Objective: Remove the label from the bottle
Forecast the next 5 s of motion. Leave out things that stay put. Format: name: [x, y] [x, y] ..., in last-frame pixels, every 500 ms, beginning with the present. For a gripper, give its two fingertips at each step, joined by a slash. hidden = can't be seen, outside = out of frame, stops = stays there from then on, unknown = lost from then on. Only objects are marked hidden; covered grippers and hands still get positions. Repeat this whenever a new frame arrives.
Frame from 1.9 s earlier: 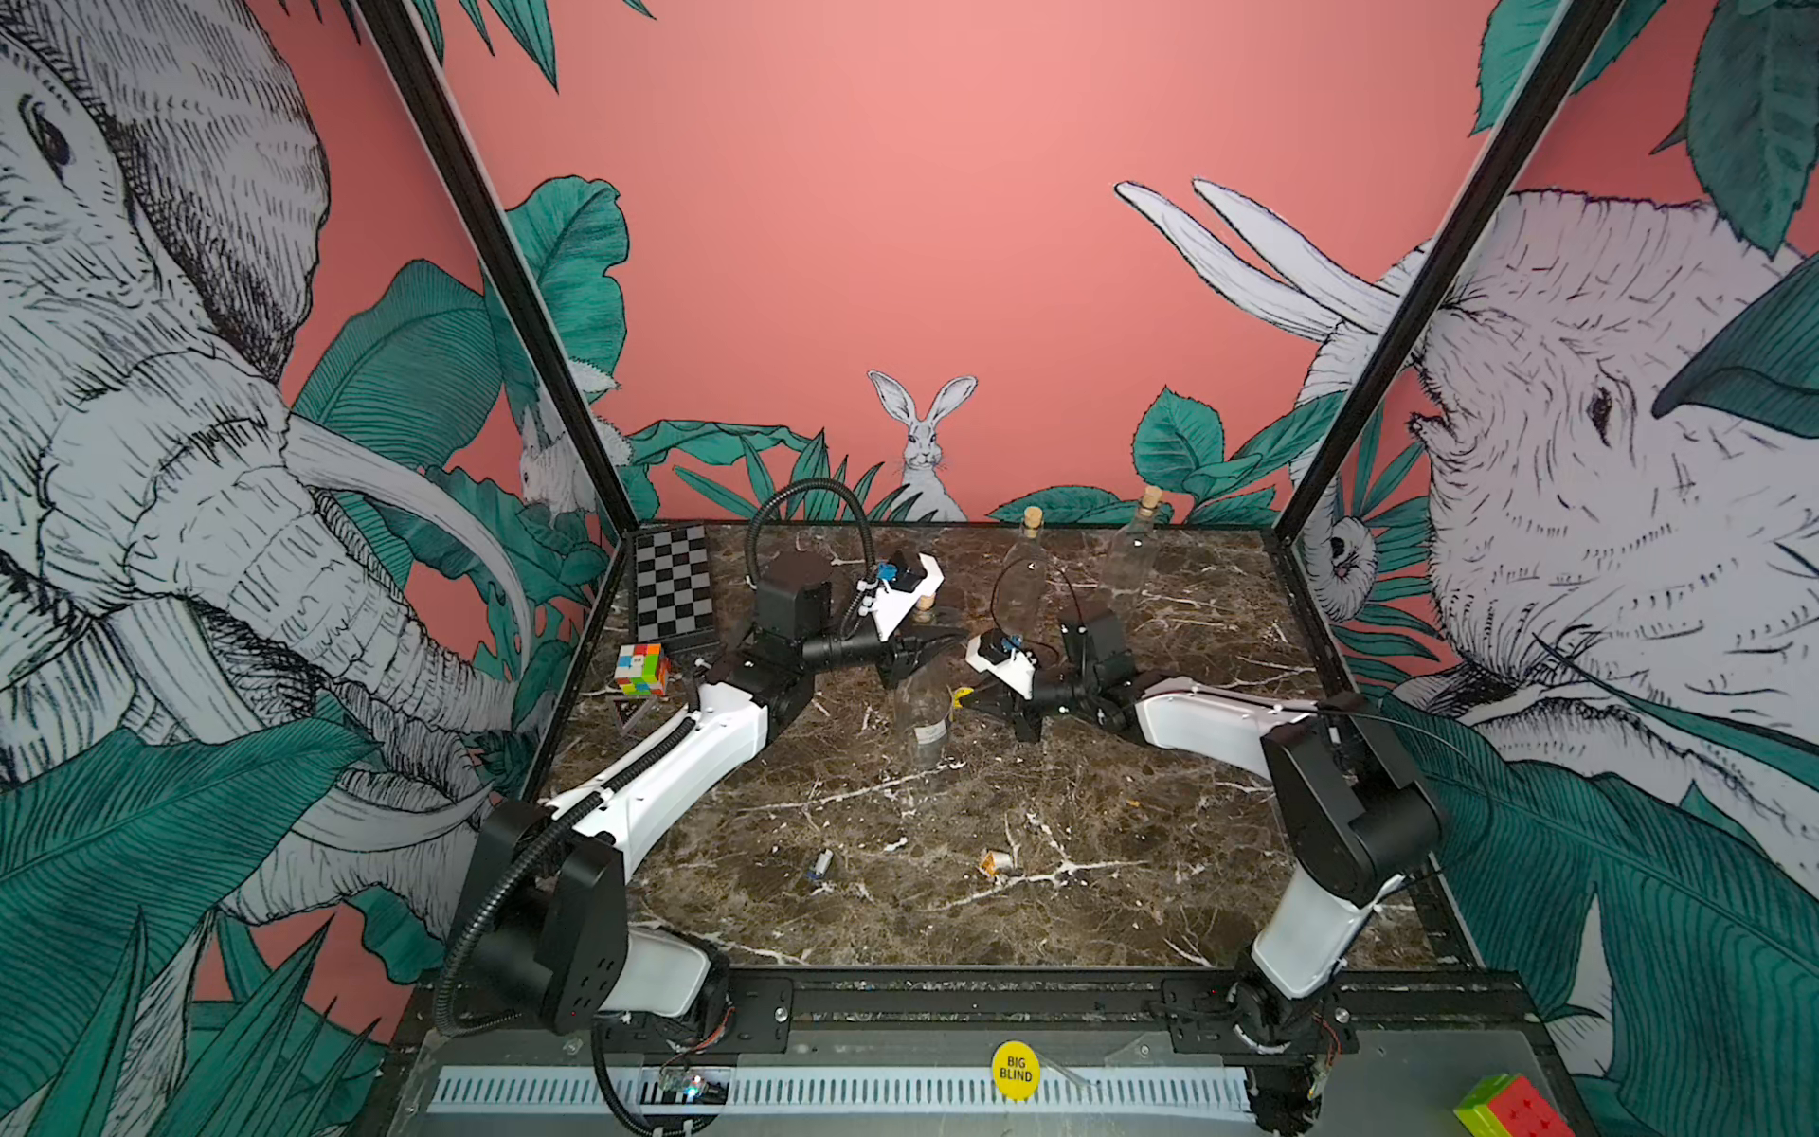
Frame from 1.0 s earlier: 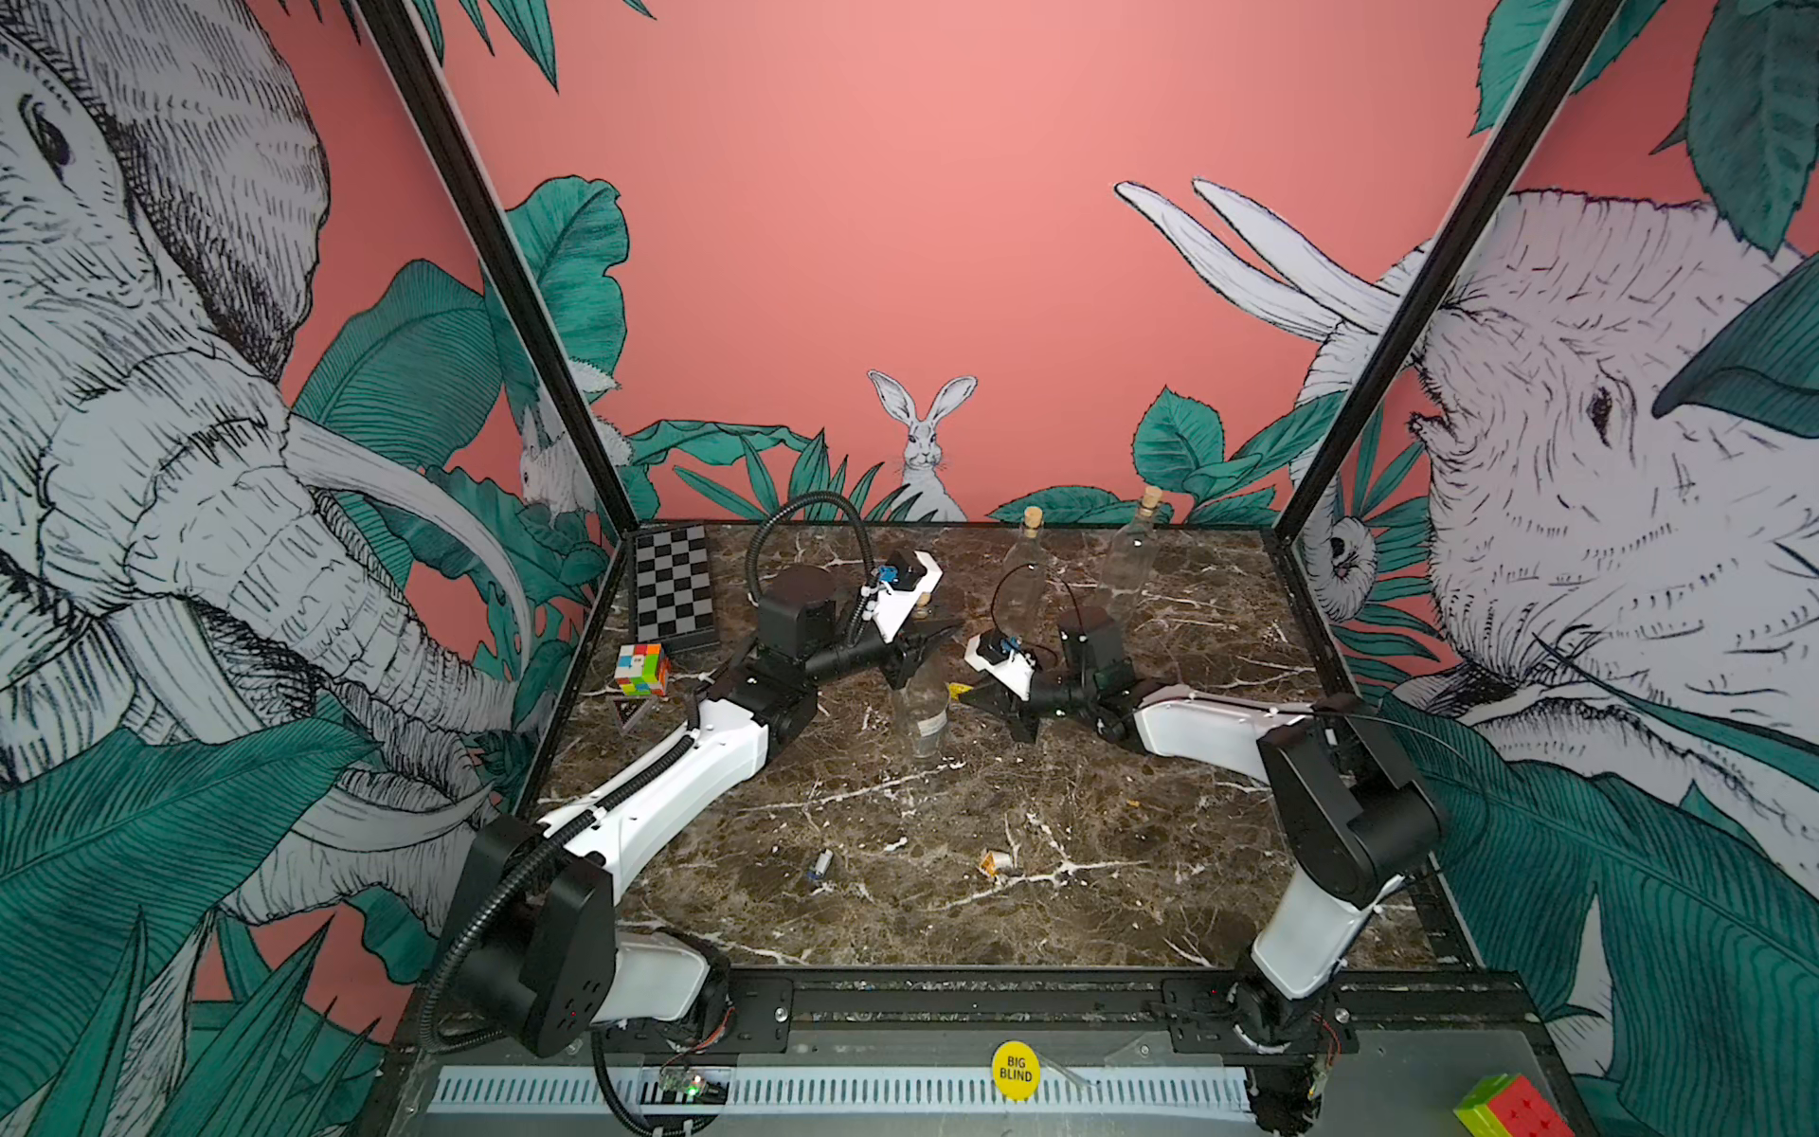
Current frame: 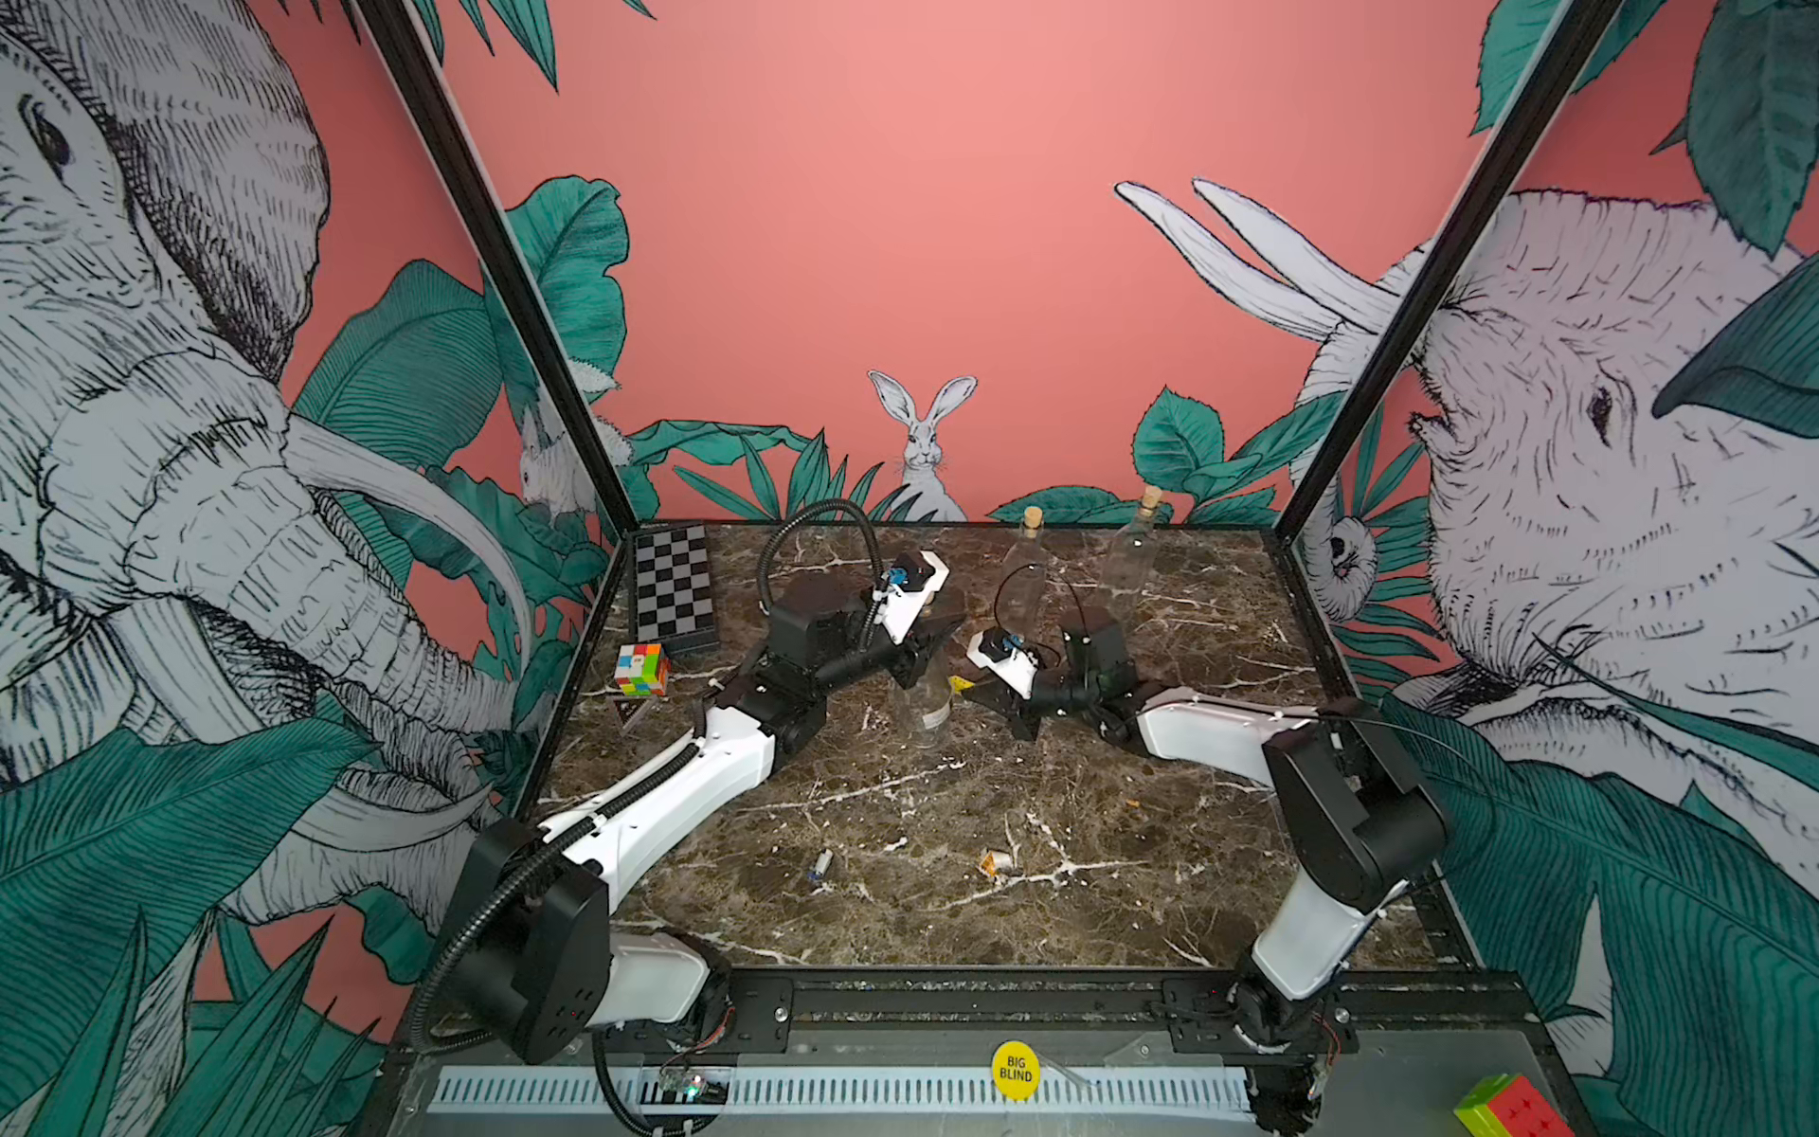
robot's right gripper: [965, 694]/[965, 694] [967, 697]/[967, 697] [965, 708]/[965, 708] [970, 723]/[970, 723] [965, 739]/[981, 678] [940, 710]/[953, 654] [938, 702]/[942, 678] [942, 690]/[943, 683] stops

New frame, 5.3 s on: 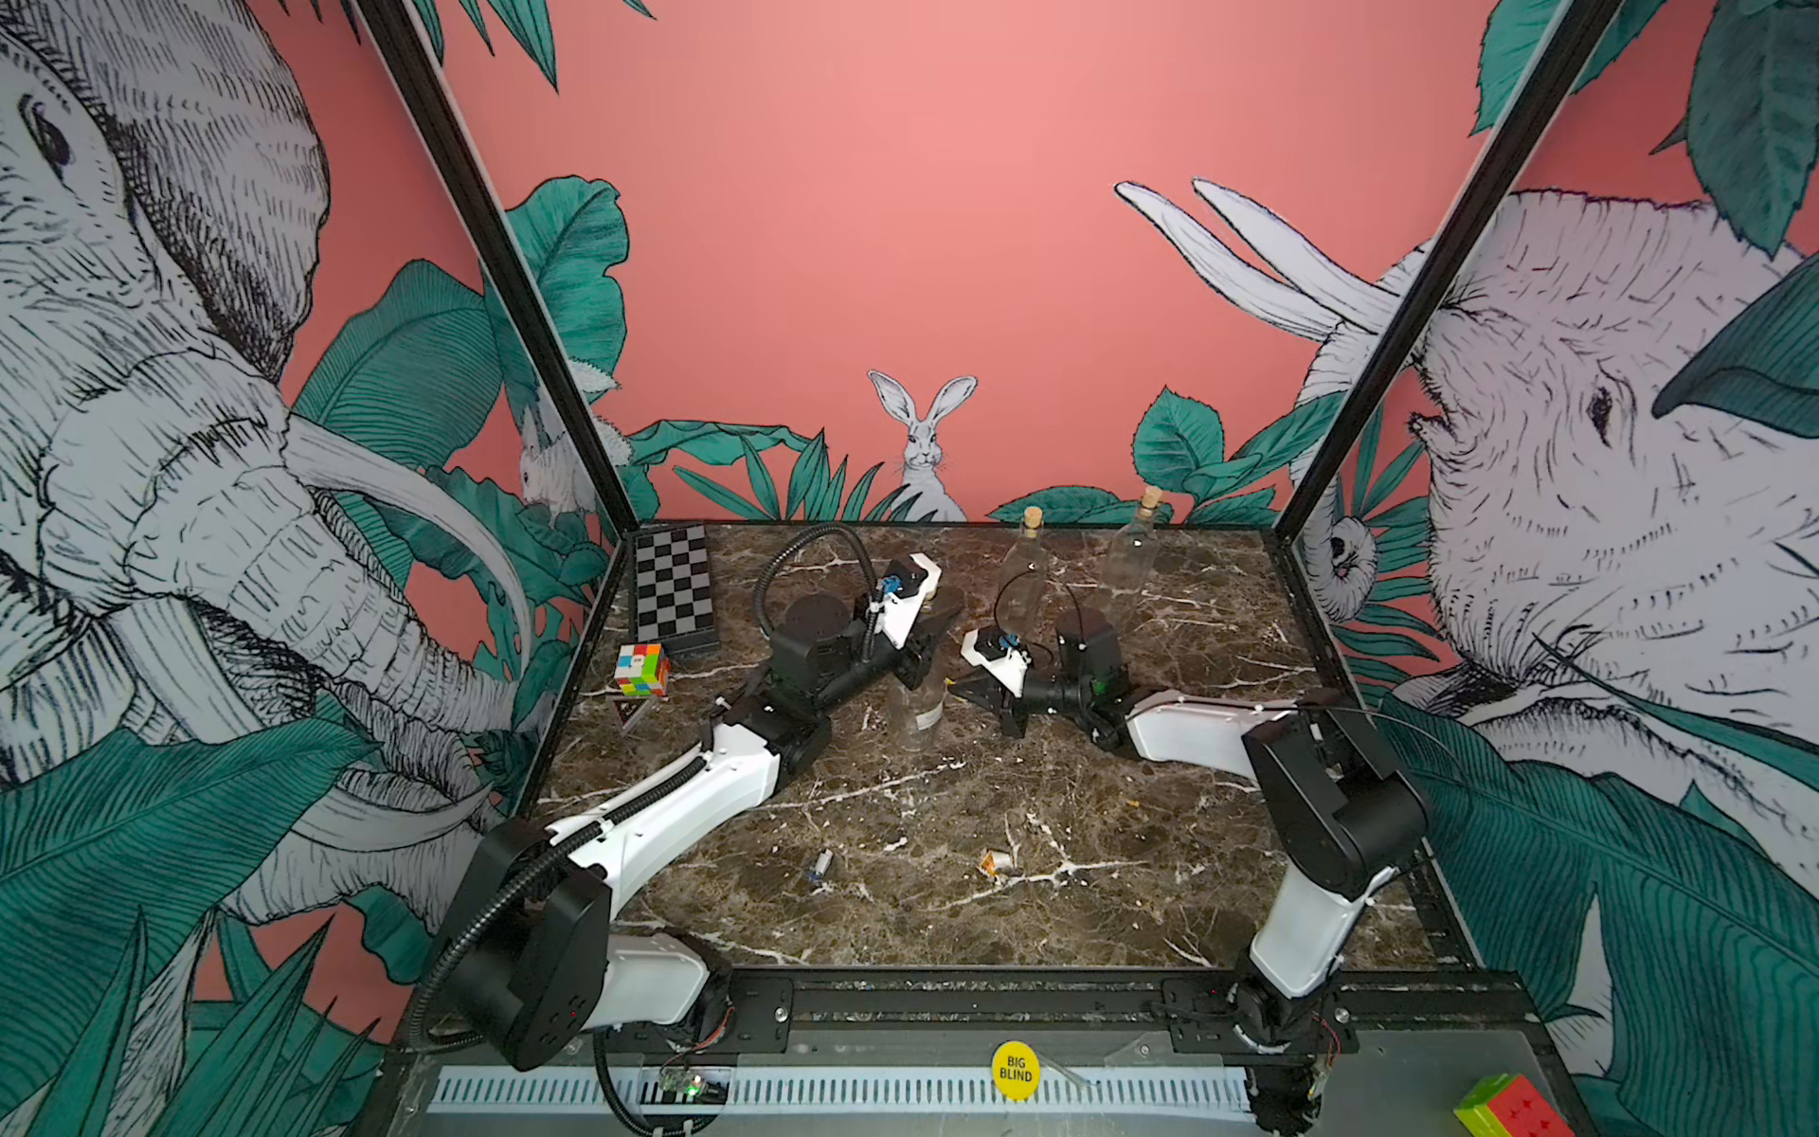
robot's right gripper: [950, 691]/[950, 691] [952, 692]/[952, 691] [950, 701]/[950, 701] [953, 729]/[953, 728] [974, 711]/[1004, 648] [954, 736]/[979, 675] [925, 724]/[947, 675] [929, 721]/[941, 693] [940, 703]/[940, 703] stops

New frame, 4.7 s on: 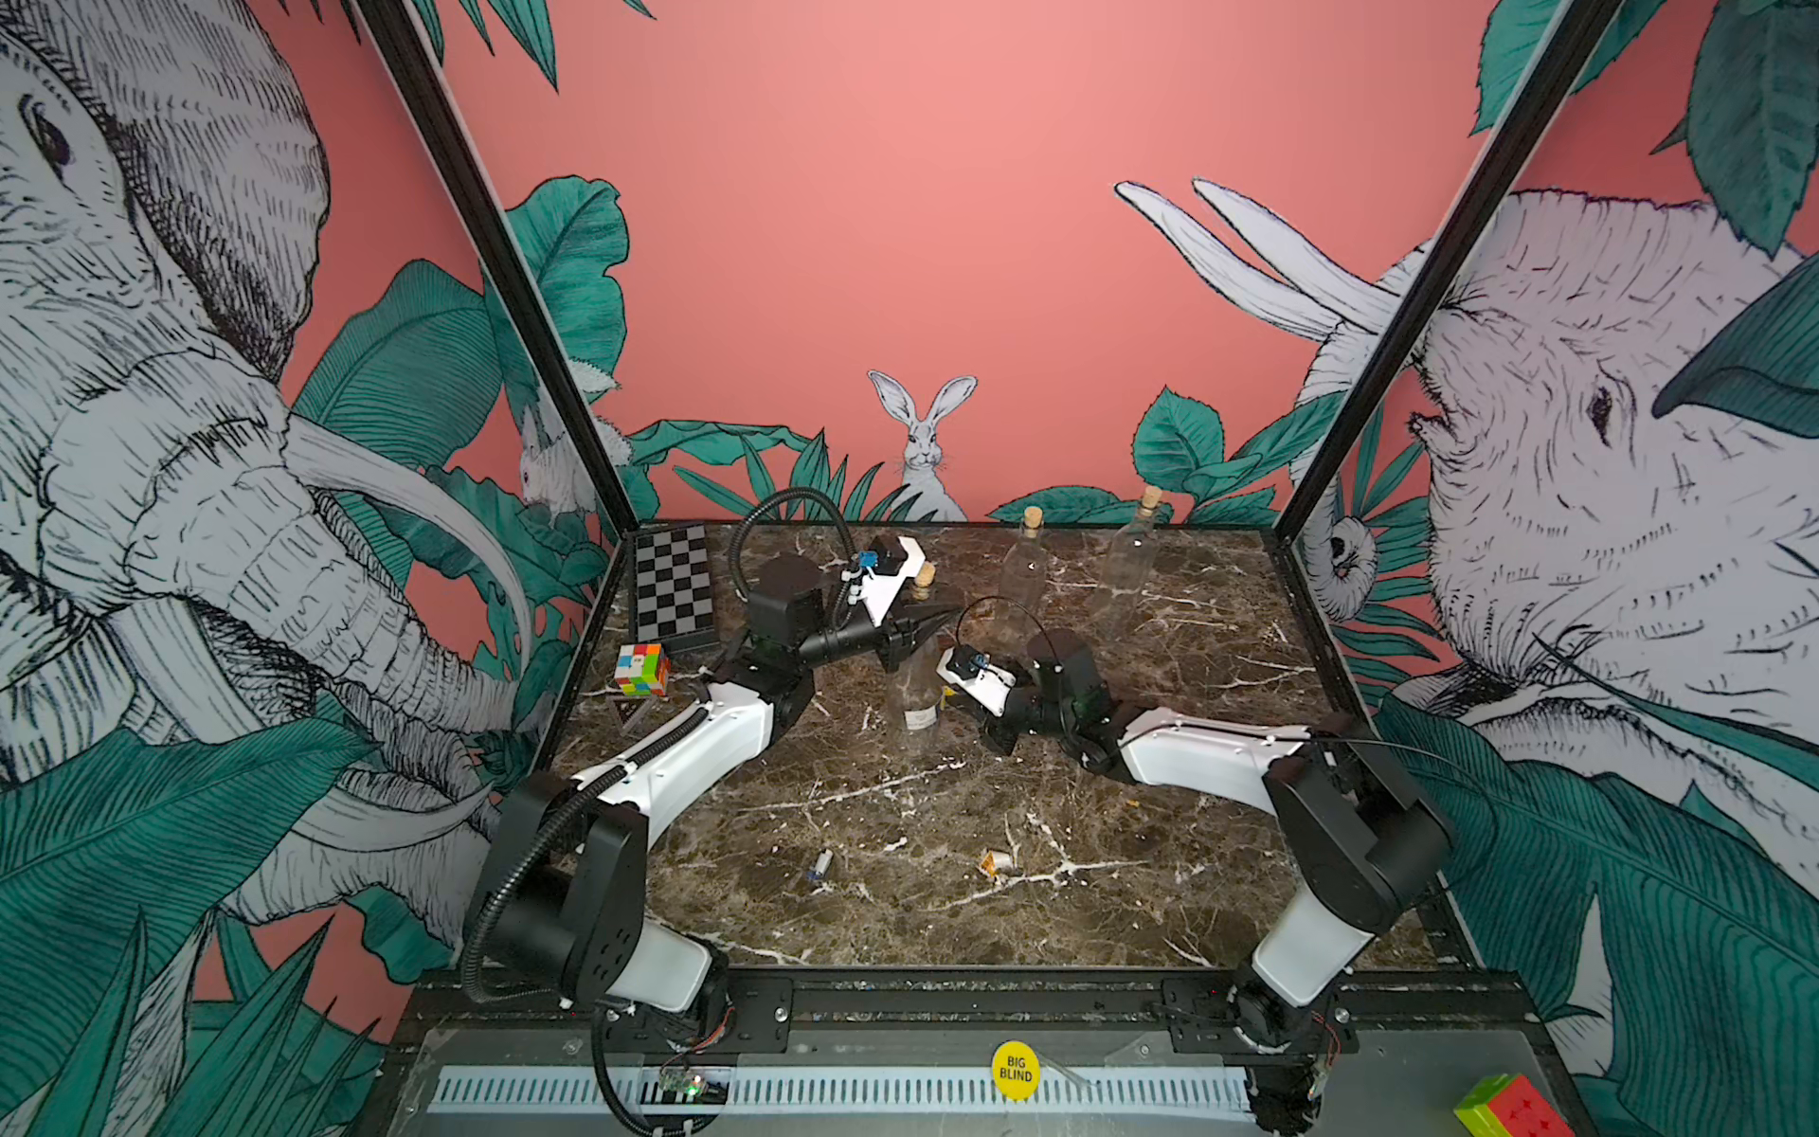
clear glass bottle with cork: [918, 674] [924, 674] [924, 671] [921, 671] [916, 671] [912, 670] [908, 668] [904, 666] [897, 665] [888, 662] [880, 660]
robot's left gripper: [944, 589]/[954, 605] [943, 585]/[955, 601] [937, 579]/[952, 593] [935, 578]/[950, 592] [930, 577]/[946, 590] [927, 576]/[945, 588] [920, 572]/[939, 583] [913, 568]/[932, 578] [901, 565]/[921, 573] [889, 562]/[910, 570] [874, 562]/[896, 568]
robot's right gripper: [946, 702]/[946, 702] [948, 702]/[948, 702] [949, 700]/[949, 700] [947, 705]/[947, 705] [945, 717]/[945, 717] [945, 721]/[945, 721] [942, 723]/[942, 723] [942, 726]/[942, 726] [941, 733]/[941, 733] stops

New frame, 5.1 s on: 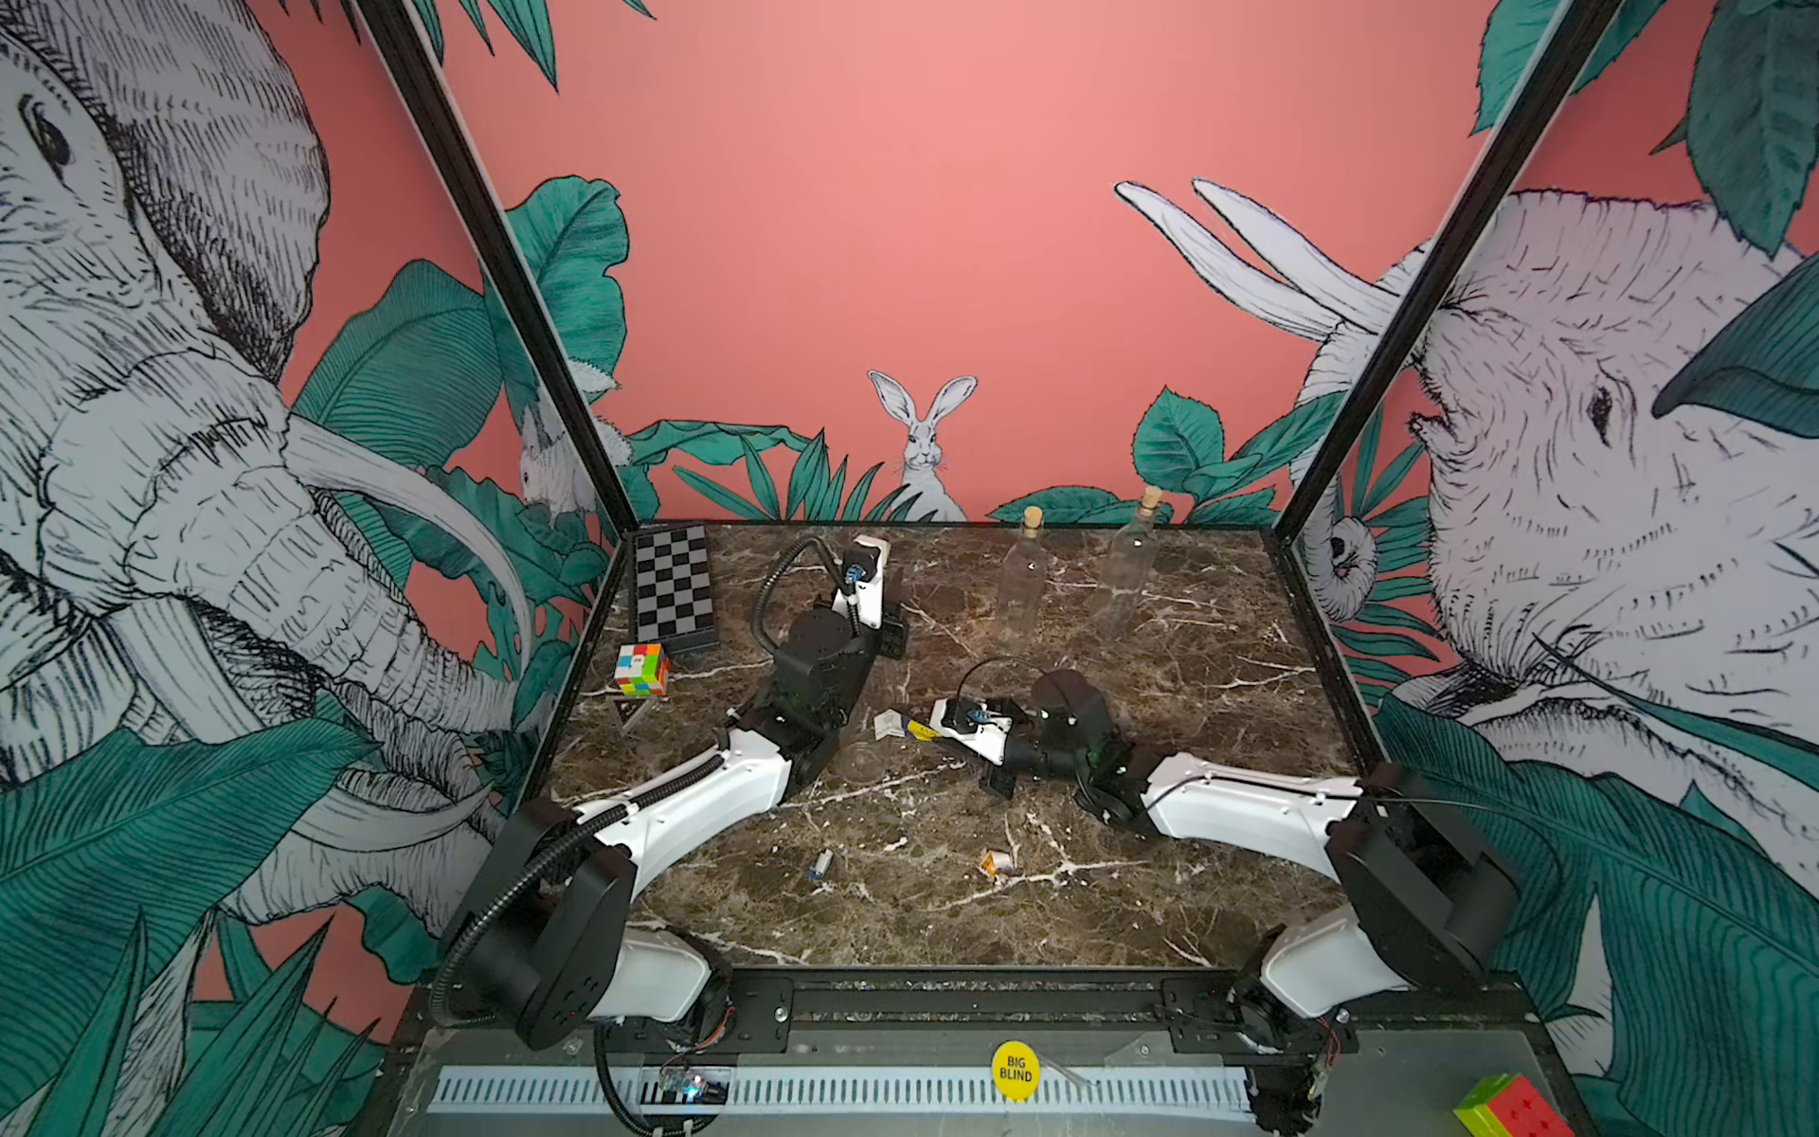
clear glass bottle with cork: [878, 659] [874, 657] [876, 653] [884, 649] [889, 648] [892, 650] [887, 651] [893, 660] [907, 668] [919, 673] [922, 674]
yellow and white label: [904, 728] [906, 723] [916, 718] [929, 716] [934, 720] [935, 722] [935, 745] [965, 732] [997, 739] [1023, 769] [1031, 777]
robot's left gripper: [871, 563]/[893, 568] [867, 560]/[889, 565] [872, 553]/[894, 559] [889, 551]/[911, 557] [896, 552]/[917, 558] [896, 555]/[917, 561] [891, 551]/[912, 558] [895, 559]/[916, 568] [932, 573]/[949, 586] [924, 571]/[964, 604] [922, 559]/[970, 603]
robot's right gripper: [937, 741]/[937, 741] [938, 740]/[938, 740] [946, 734]/[946, 734] [958, 733]/[958, 733] [960, 739]/[960, 739] [958, 742]/[959, 742] [953, 747]/[953, 747] [978, 729]/[978, 729] [1020, 723]/[1020, 723] [1039, 758]/[1039, 758] [1032, 784]/[1060, 773]

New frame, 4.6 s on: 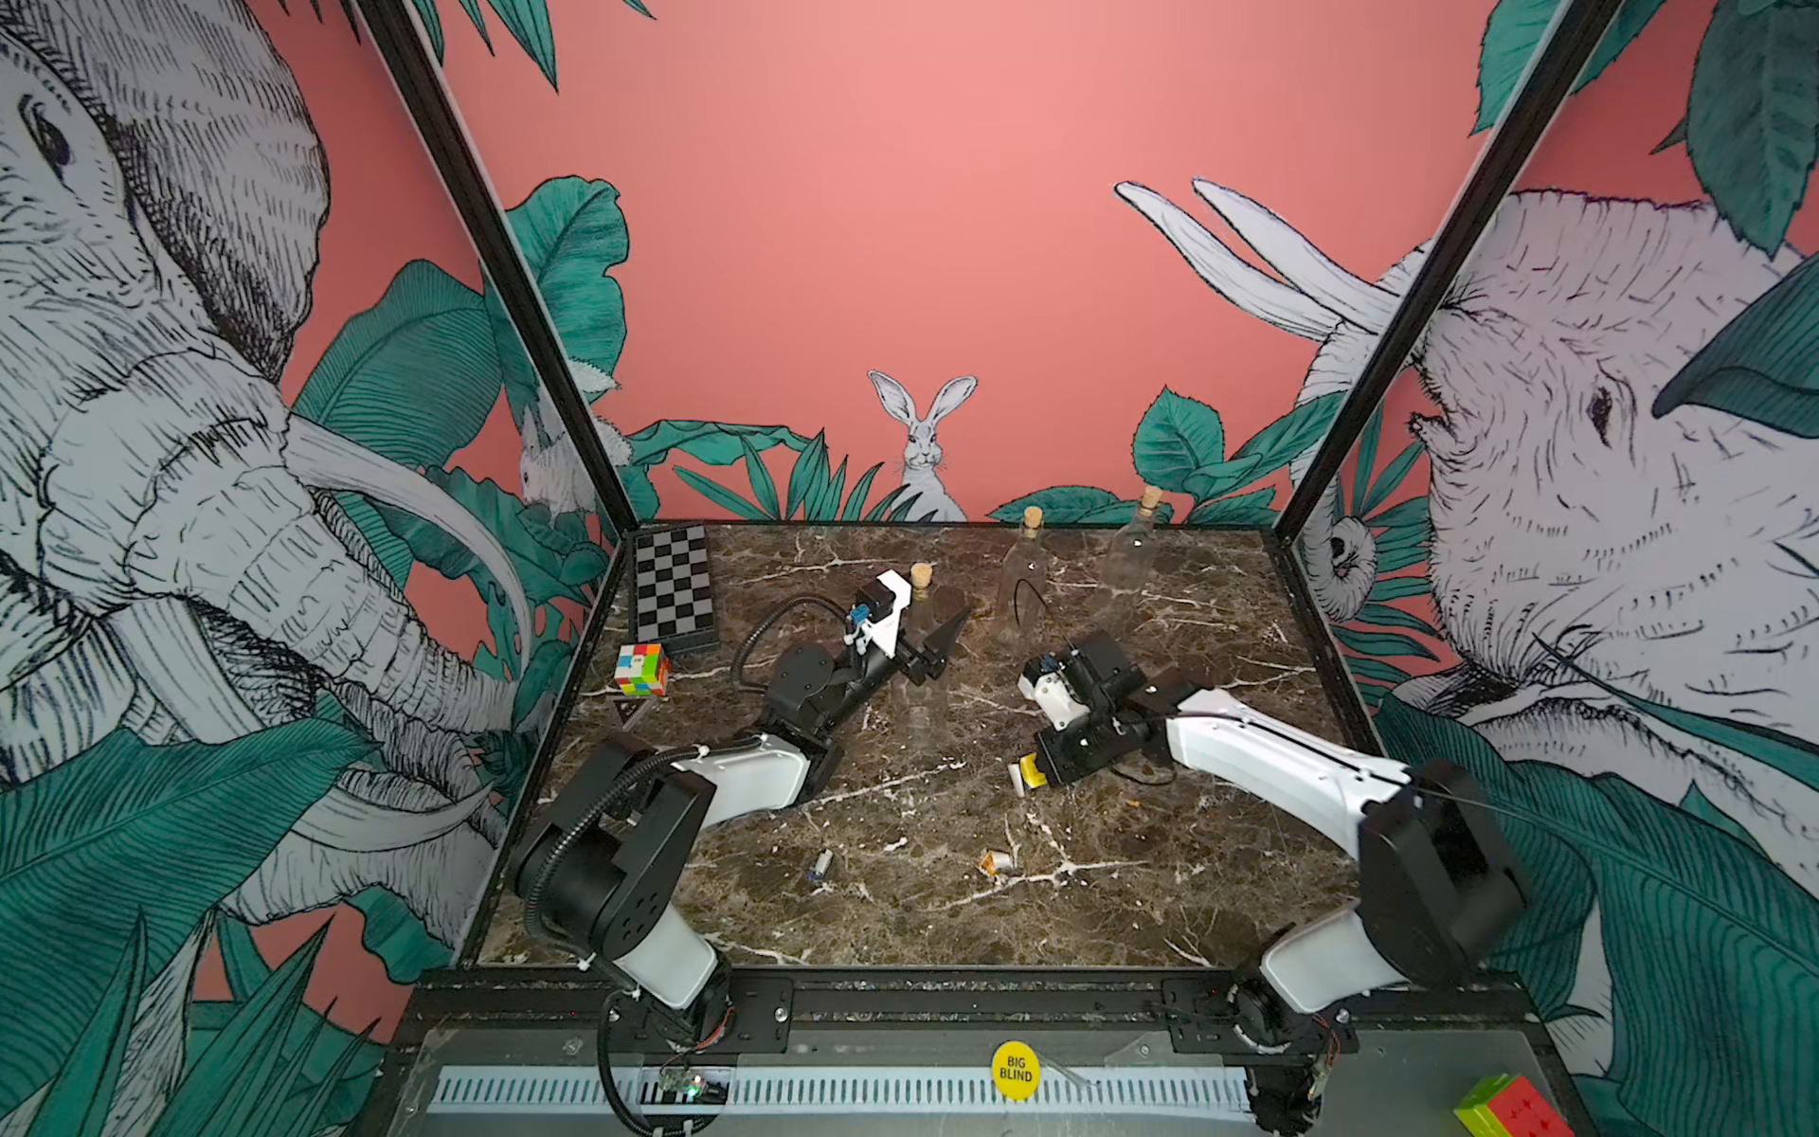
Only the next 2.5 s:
robot's left gripper: [924, 572]/[966, 607] [922, 559]/[969, 604] [895, 527]/[959, 586] [716, 489]/[818, 517] [661, 705]/[736, 700] [714, 681]/[778, 688]
robot's right gripper: [1038, 764]/[1038, 764] [1033, 782]/[1066, 769] [1038, 739]/[1088, 718] [1122, 656]/[1197, 643] [1184, 703]/[1259, 705] [1177, 687]/[1246, 690]

